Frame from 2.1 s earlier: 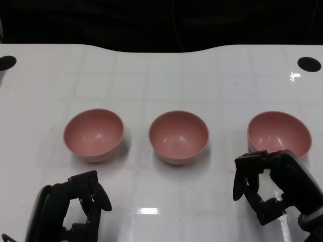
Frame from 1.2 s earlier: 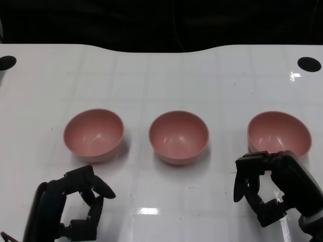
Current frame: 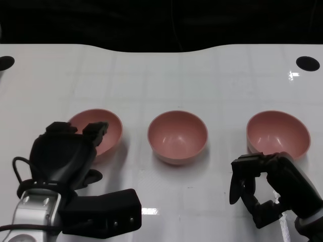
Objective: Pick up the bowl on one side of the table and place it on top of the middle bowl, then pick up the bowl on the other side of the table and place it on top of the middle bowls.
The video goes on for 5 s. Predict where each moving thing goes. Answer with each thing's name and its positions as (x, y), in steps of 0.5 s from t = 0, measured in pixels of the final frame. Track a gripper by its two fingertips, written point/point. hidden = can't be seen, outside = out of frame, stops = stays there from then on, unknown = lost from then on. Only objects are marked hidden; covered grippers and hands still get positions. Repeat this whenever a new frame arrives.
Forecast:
pink bowl: (94, 135) (92, 135) (91, 126) (119, 96) (164, 99) (178, 119) (178, 131) (179, 136) (177, 136) (177, 136) (181, 136)
left gripper: (102, 176)/(107, 125) (102, 173)/(105, 140) (104, 160)/(109, 138) (129, 132)/(137, 109) (167, 134)/(178, 110) (178, 148)/(192, 117) (179, 157)/(200, 111) (172, 158)/(185, 91) (145, 154)/(149, 94) (119, 151)/(128, 126) (90, 173)/(109, 176)

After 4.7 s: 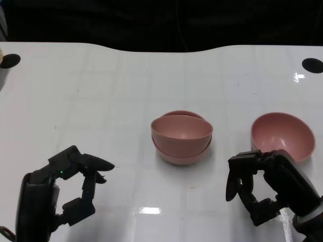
pink bowl: (283, 140) (281, 139) (279, 138) (279, 138) (279, 138) (279, 138) (279, 138) (280, 138) (280, 136) (266, 117) (226, 95)
left gripper: (92, 168)/(115, 166) (88, 177)/(105, 182) (86, 183)/(99, 193) (87, 186)/(98, 196) (88, 186)/(99, 197) (87, 186)/(97, 198) (87, 187)/(98, 199) (88, 188)/(99, 199) (89, 188)/(101, 199) (91, 188)/(103, 200) (93, 189)/(105, 201)
right gripper: (238, 185)/(228, 201) (240, 185)/(230, 202) (242, 179)/(227, 183) (241, 167)/(223, 140) (240, 163)/(227, 112) (252, 166)/(238, 104) (271, 169)/(254, 112) (277, 171)/(260, 134) (273, 168)/(261, 146) (258, 150)/(251, 129) (224, 129)/(218, 106)

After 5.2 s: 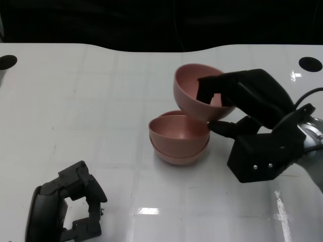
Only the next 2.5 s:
pink bowl: (205, 93) (188, 116) (181, 128) (181, 132) stops
right gripper: (207, 126)/(201, 102) (194, 144)/(184, 121) (193, 141)/(167, 117) (202, 152)/(177, 107) (218, 178)/(196, 131) (226, 192)/(210, 167)

